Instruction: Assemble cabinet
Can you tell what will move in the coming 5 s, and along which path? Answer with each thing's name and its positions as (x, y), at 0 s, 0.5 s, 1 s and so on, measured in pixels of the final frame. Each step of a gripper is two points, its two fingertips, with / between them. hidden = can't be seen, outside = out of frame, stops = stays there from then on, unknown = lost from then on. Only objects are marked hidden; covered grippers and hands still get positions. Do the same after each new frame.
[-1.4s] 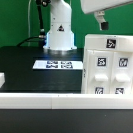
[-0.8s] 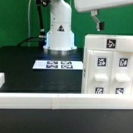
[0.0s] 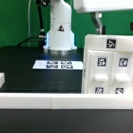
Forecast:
gripper: (104, 33)/(132, 30) (105, 33)/(125, 31) (112, 33)/(119, 32) (115, 37)/(119, 35) (111, 42)/(116, 38) (108, 42)/(112, 40) (106, 42)/(114, 40) (102, 42)/(117, 41) (100, 41)/(121, 42) (99, 41)/(123, 42) (99, 40)/(124, 42)

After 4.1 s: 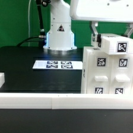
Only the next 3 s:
gripper: (100, 41)/(122, 42) (99, 40)/(123, 42) (99, 40)/(123, 42) (102, 40)/(121, 42) (106, 39)/(118, 42) (110, 39)/(117, 42) (111, 39)/(120, 43)

